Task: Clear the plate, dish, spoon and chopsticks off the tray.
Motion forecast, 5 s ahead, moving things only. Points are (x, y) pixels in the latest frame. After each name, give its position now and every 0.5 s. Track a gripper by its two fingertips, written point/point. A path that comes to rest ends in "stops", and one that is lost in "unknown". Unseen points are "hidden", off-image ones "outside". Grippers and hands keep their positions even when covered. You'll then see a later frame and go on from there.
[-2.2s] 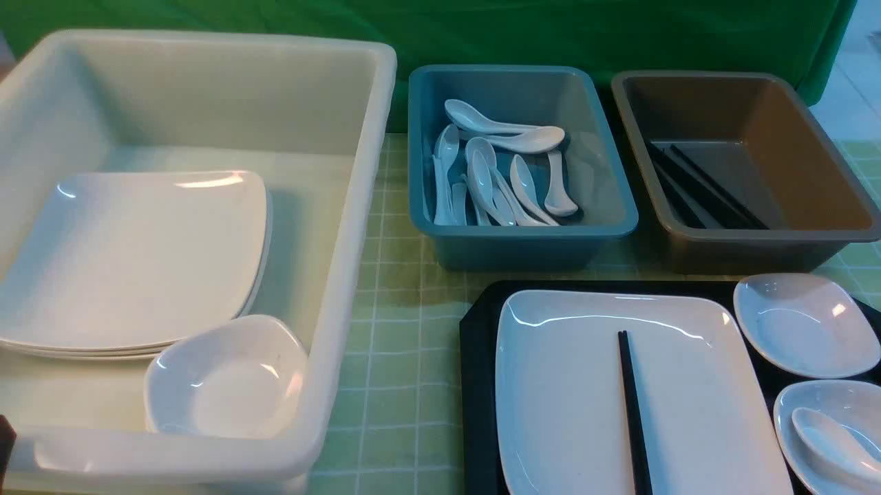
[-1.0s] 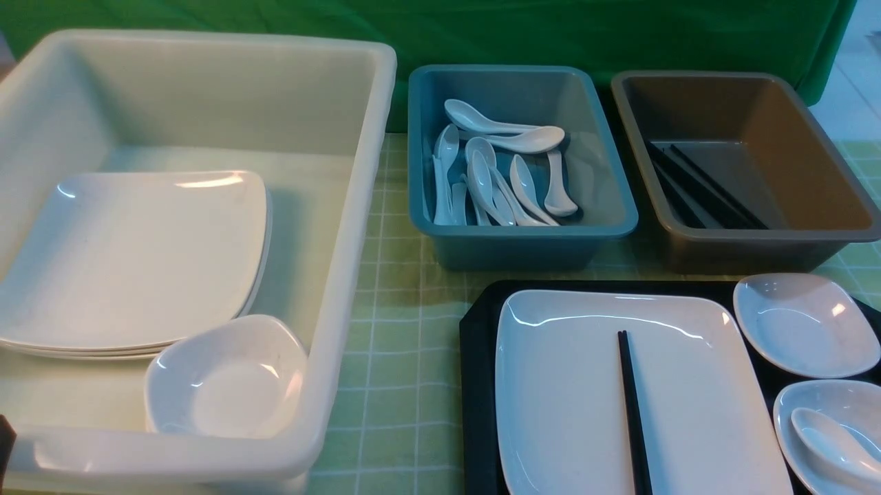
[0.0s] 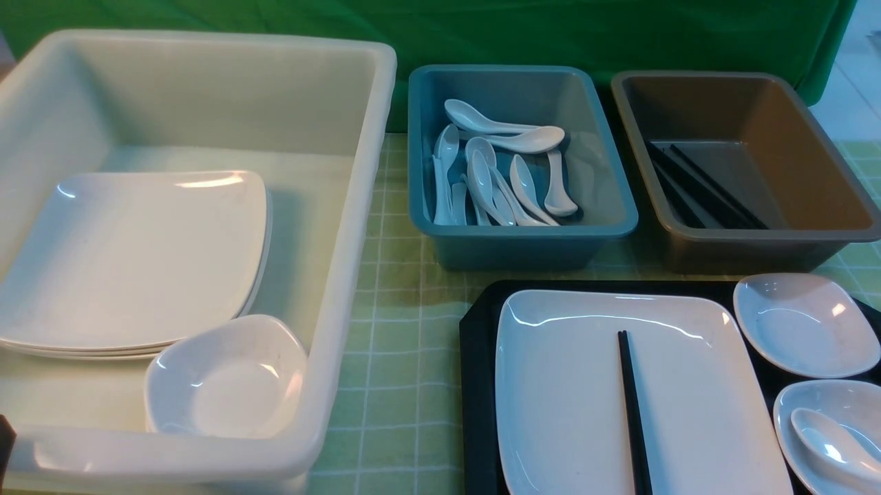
white soup spoon: (843, 448) (843, 448) (843, 448) (843, 448) (843, 448) (843, 448) (847, 423) (782, 245) (664, 135) (560, 143) (538, 188)
robot's right gripper: outside outside outside outside outside (871, 487)/outside (866, 485)/outside (823, 295)/(845, 282) (574, 117)/(594, 113) (546, 140)/(566, 137) (557, 135)/(588, 129)

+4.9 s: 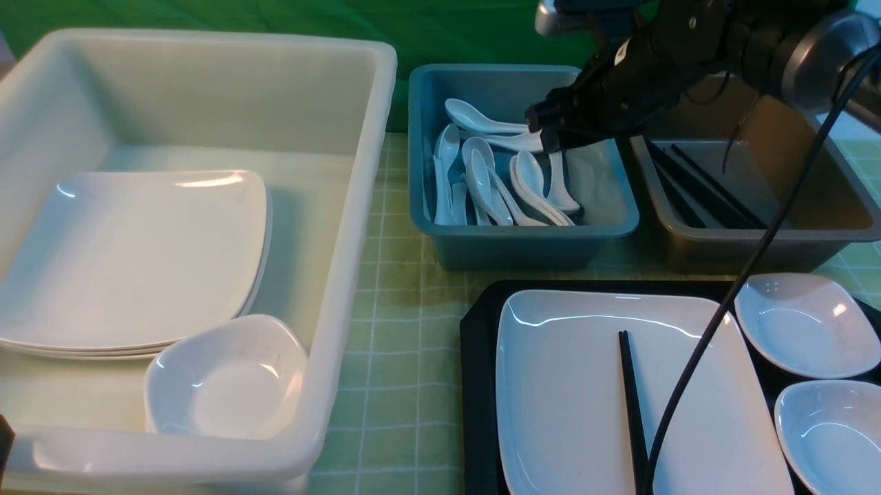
black chopsticks: (635, 419) (635, 419) (635, 419) (633, 419) (631, 416) (666, 343) (735, 144) (725, 140) (713, 190) stops
robot's left gripper: outside outside outside outside outside outside outside outside outside outside (6, 407)/(6, 405)
robot's right gripper: (547, 142)/(579, 137) (636, 119)/(642, 118) (641, 484)/(681, 476) (617, 479)/(661, 473) (622, 460)/(634, 458) (653, 403)/(665, 400) (750, 98)/(762, 97) (692, 152)/(712, 151) (800, 97)/(801, 97) outside outside

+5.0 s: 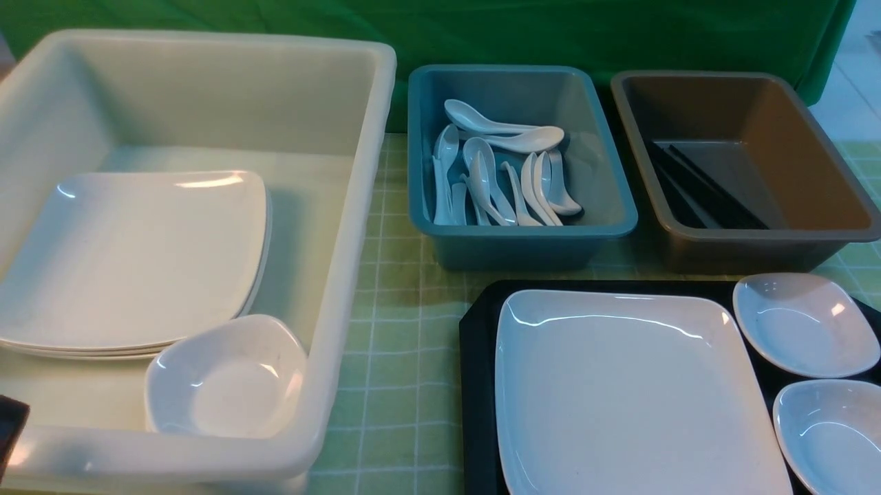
robot's left gripper: (6, 407)/(6, 405) outside (11, 317)/(12, 315) (347, 402)/(349, 401) outside outside outside outside outside/(593, 491) outside outside

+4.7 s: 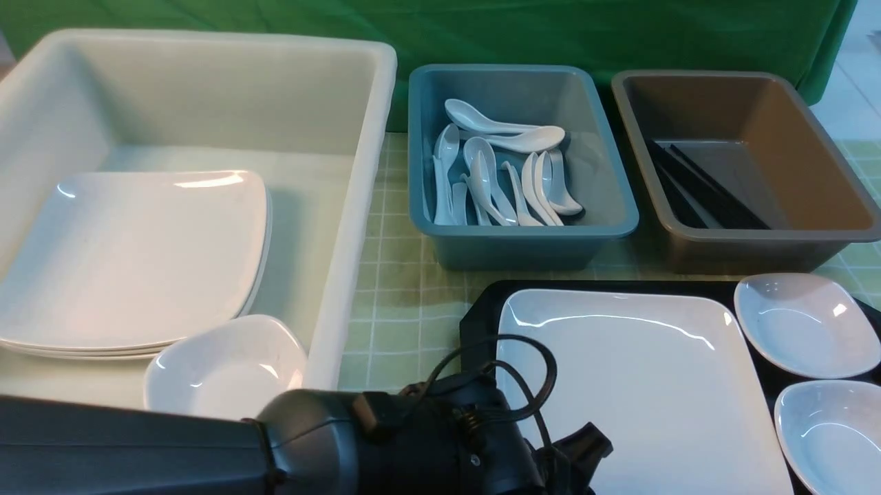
white square plate: (637, 403) (637, 403) (649, 399) (648, 390) (647, 360) (579, 234) (432, 134) (269, 90) (106, 45) (52, 52) (69, 92)
robot's left gripper: outside outside/(571, 491) outside/(567, 490) (547, 464)/(552, 458) (532, 384)/(534, 382) (494, 267)/(498, 264) outside outside outside outside outside

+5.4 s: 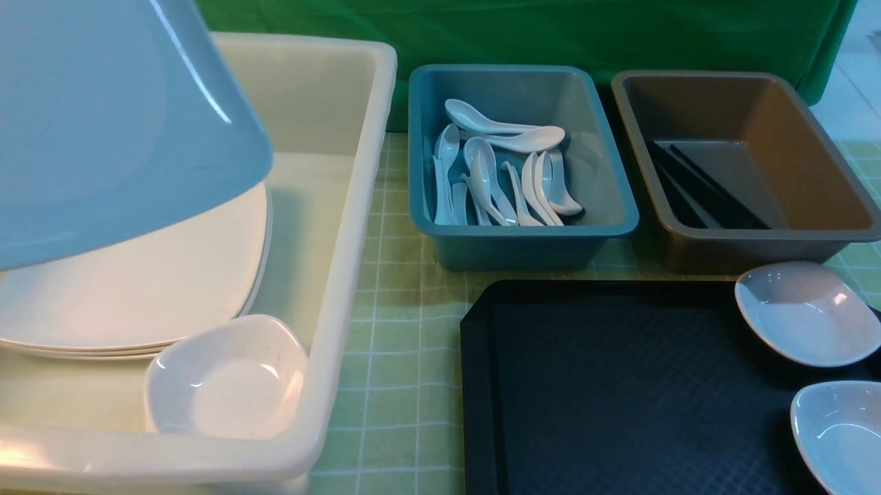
white square plate: (83, 124) (83, 136) (95, 171) (127, 200) (128, 214) (131, 227) (138, 245) (142, 256) (142, 256) (140, 255) (136, 251)
robot's left gripper: outside outside outside outside outside outside outside outside (98, 179)/(98, 179) (258, 212)/(258, 212) (301, 238)/(301, 238)

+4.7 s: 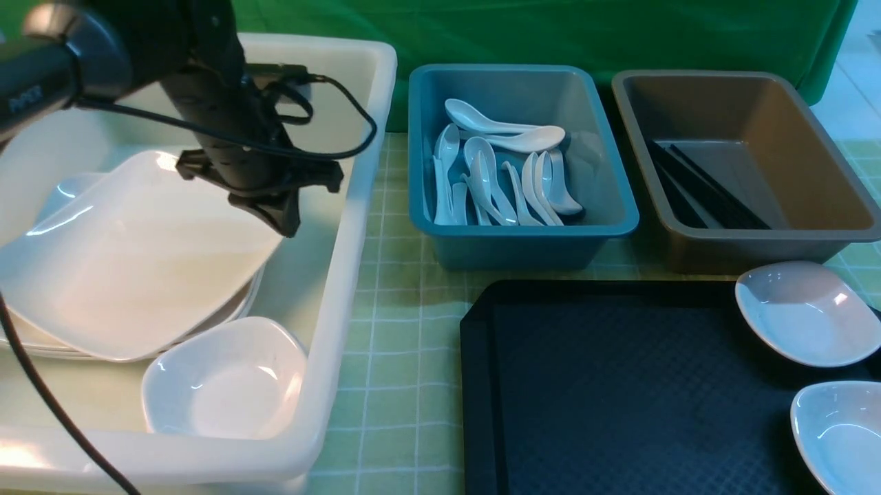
small white dish: (858, 443) (858, 443) (858, 443) (858, 443) (858, 443) (858, 443) (858, 443) (858, 443) (845, 421) (507, 234) (227, 268)
robot's left gripper: (294, 223)/(294, 223) (298, 228)/(298, 228) (267, 138)/(267, 138) (396, 110)/(396, 110) (614, 249)/(614, 249) (505, 200)/(506, 200) (283, 190)/(284, 190) (227, 227)/(228, 227) (153, 211)/(154, 211) outside outside
robot's right gripper: outside outside outside outside outside outside (786, 481)/(824, 465) (788, 481)/(822, 466) (806, 444)/(809, 442) (475, 266)/(479, 263) (176, 297)/(180, 294)

